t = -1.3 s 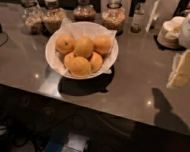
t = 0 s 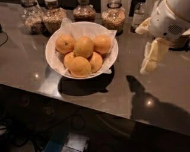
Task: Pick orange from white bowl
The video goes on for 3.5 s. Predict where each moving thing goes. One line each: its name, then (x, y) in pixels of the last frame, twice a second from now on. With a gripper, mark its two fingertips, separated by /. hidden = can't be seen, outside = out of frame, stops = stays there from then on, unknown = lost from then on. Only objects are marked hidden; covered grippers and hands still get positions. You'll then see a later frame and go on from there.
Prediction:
white gripper with yellow fingers: (142, 73)/(136, 31) (132, 69)/(124, 29) (122, 66)/(111, 26) (119, 65)/(109, 25) (113, 64)/(101, 23) (109, 61)/(97, 21) (108, 59)/(96, 20) (106, 58)/(94, 19)

